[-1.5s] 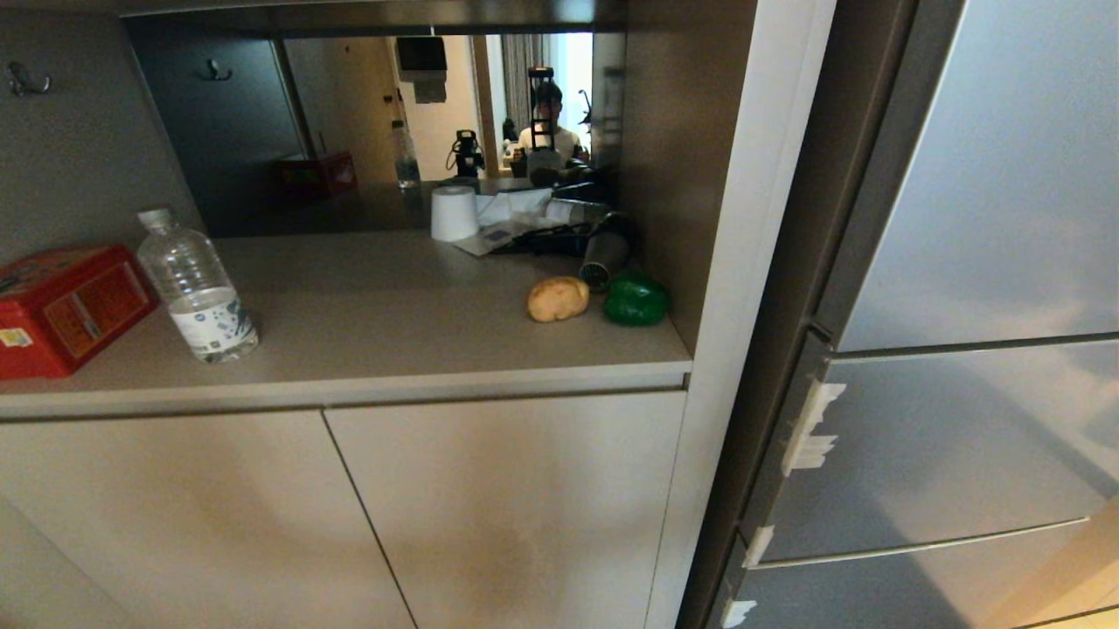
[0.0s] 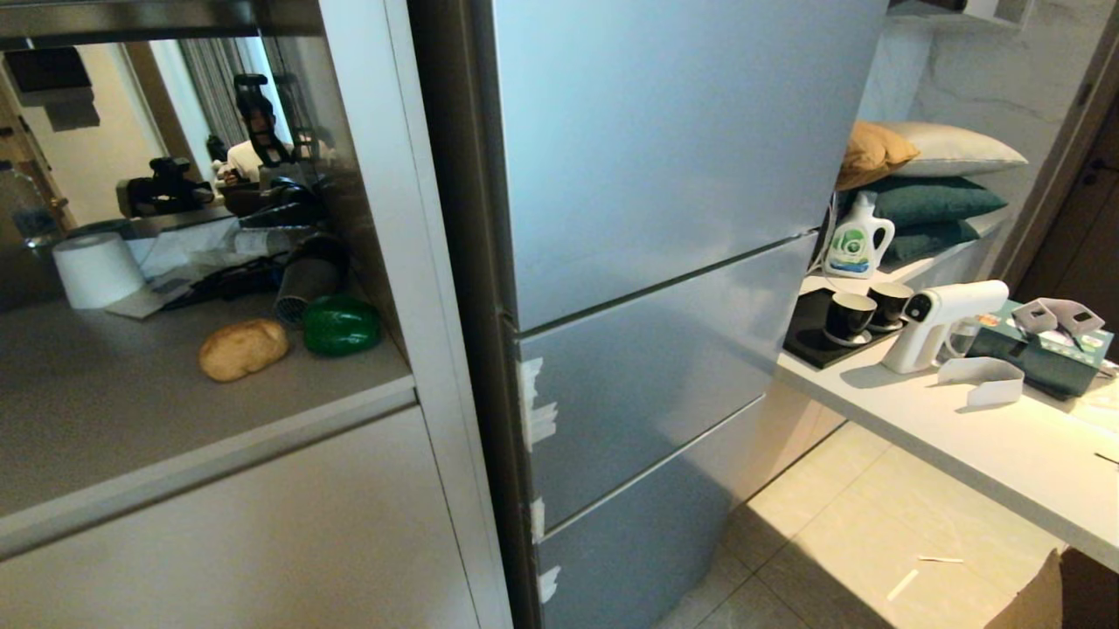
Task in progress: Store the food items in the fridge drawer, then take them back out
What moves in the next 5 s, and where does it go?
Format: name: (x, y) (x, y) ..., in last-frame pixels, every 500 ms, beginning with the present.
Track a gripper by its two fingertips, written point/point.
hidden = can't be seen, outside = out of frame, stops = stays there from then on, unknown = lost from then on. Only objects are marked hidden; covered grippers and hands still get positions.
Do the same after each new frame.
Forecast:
robot's left gripper: outside outside outside outside outside (272, 439)/(274, 440) (399, 378)/(402, 379) (458, 368)/(461, 369) (494, 369)/(497, 370) (495, 356)/(498, 357) (505, 353)/(508, 354)

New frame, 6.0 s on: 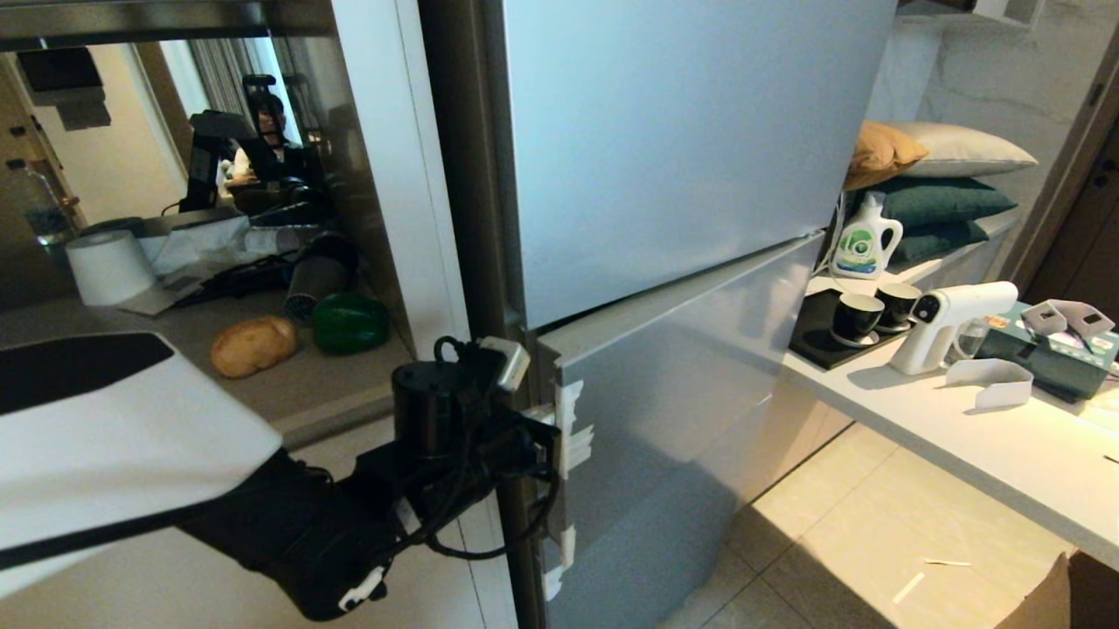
silver fridge door: (682, 395) (756, 417) (831, 439) (902, 458) (921, 439) (941, 419) (958, 402) stops
robot's left gripper: (549, 401)/(552, 402) (580, 440)/(583, 441) (643, 473)/(646, 475) (664, 489)/(668, 491) (504, 357)/(507, 357) (244, 347)/(248, 347) (33, 552)/(39, 552) outside outside outside outside

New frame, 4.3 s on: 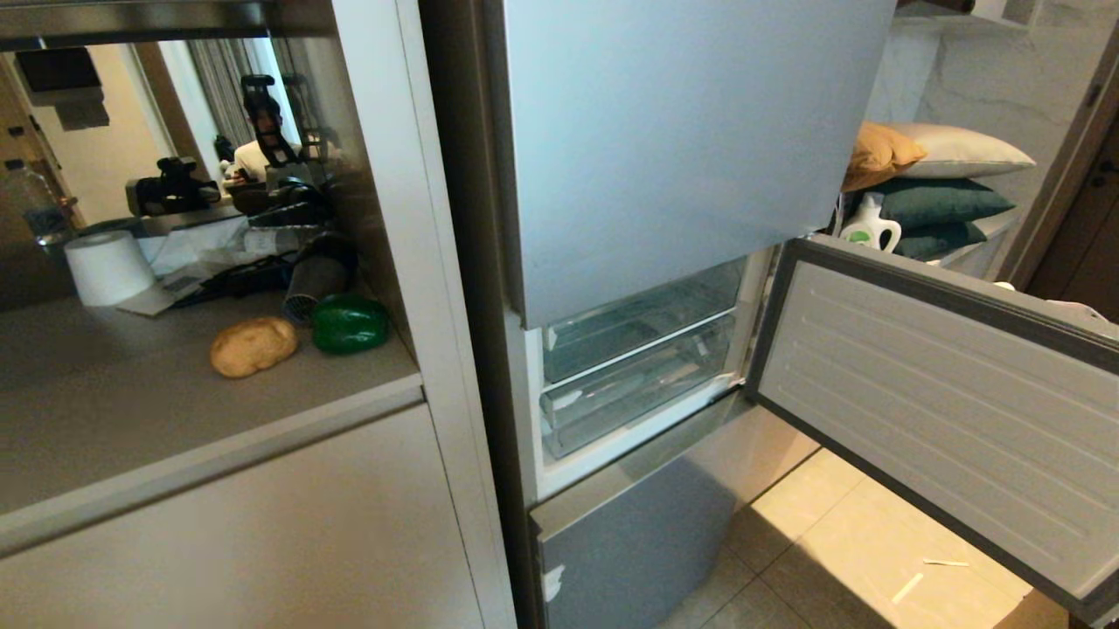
silver fridge door: (958, 407) (958, 407) (951, 409) (953, 407) (955, 392) (957, 376) (960, 354) (963, 328) (970, 280) (983, 240) (1005, 226)
clear plastic fridge drawer: (631, 381) (631, 381) (622, 381) (624, 379) (624, 370) (624, 361) (625, 343) (627, 325) (629, 292) (638, 262) (663, 252)

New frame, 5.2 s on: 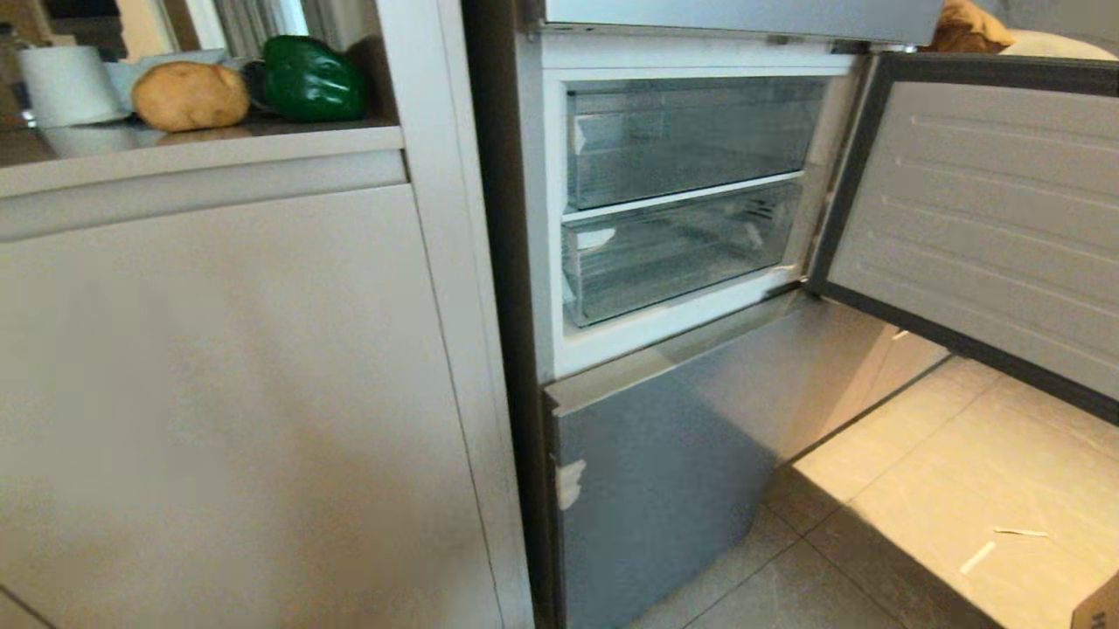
silver fridge door: (1014, 220) (1105, 243) stops
clear plastic fridge drawer: (673, 248) (766, 255) stops
robot's right gripper: outside outside outside (1083, 582)/outside (901, 400)/(935, 376) (762, 347)/(814, 321) (710, 297)/(774, 277) (685, 288)/(749, 267) (673, 273)/(736, 253) (661, 270)/(723, 251) (667, 263)/(733, 247)

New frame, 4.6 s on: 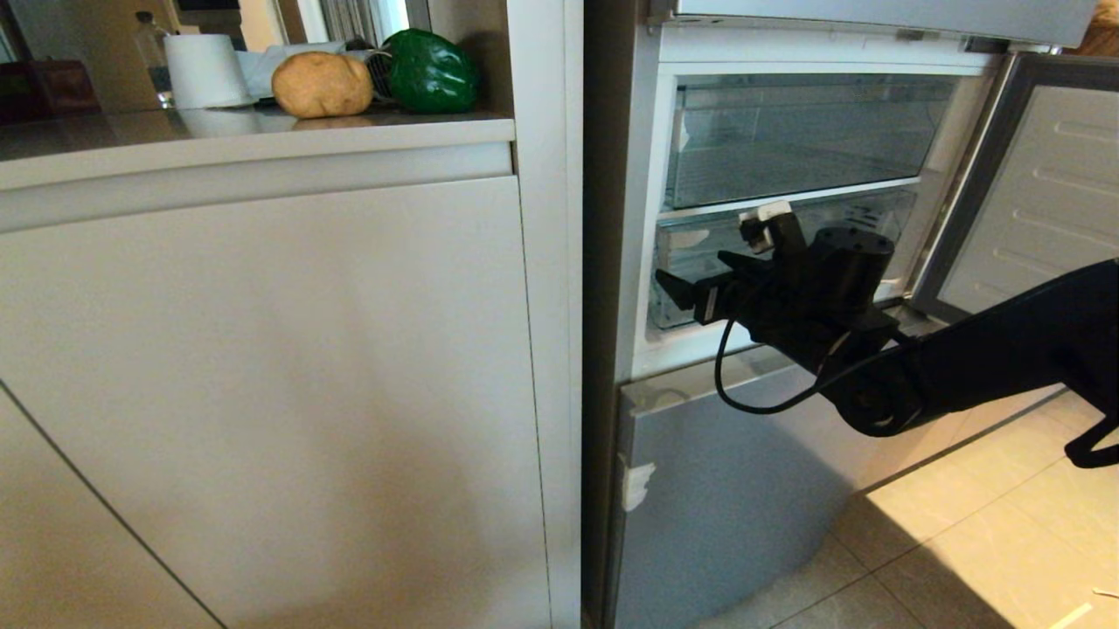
robot's right gripper: (661, 268)/(725, 249) (667, 263)/(733, 247) (651, 267)/(718, 248) (650, 267)/(717, 248) (659, 266)/(710, 252) (679, 260)/(681, 259) (675, 260)/(676, 260) (664, 260)/(698, 252) (654, 263)/(709, 249) (652, 260)/(714, 245) (662, 257)/(702, 248)

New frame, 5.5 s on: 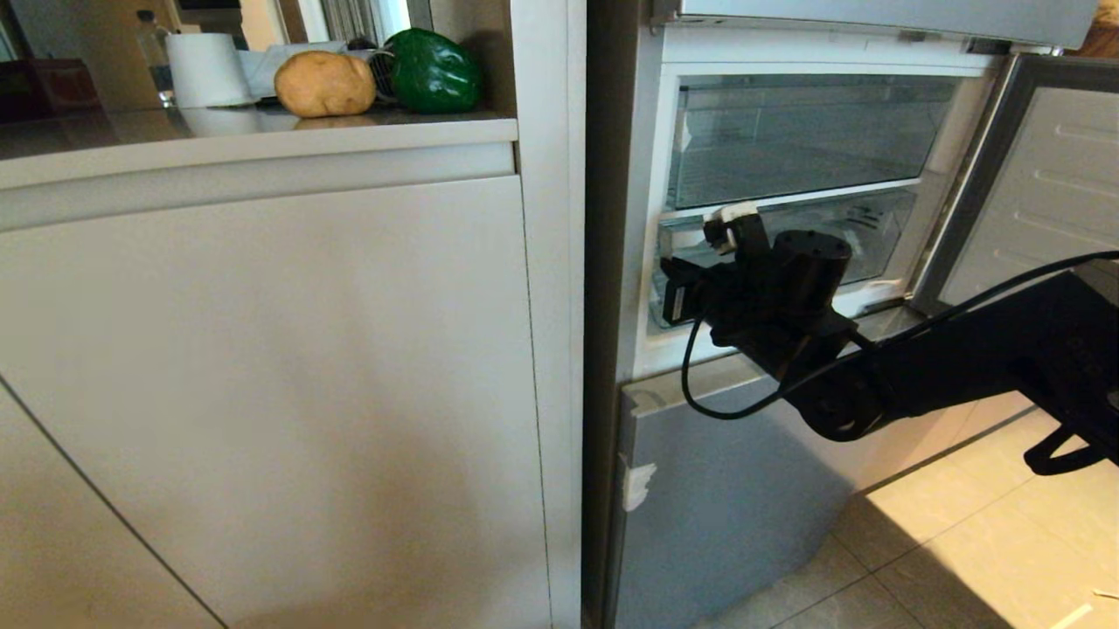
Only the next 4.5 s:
clear plastic fridge drawer: (769, 255) (778, 261) (794, 273) (819, 285) (835, 295) (850, 304) stops
robot's right gripper: (676, 254)/(678, 254) (679, 263)/(682, 263) (689, 284)/(691, 283) (705, 316)/(709, 315) (700, 335)/(754, 316) (728, 372)/(808, 342) (767, 394)/(859, 358) (857, 433)/(911, 405) (1081, 482)/(1084, 482) outside

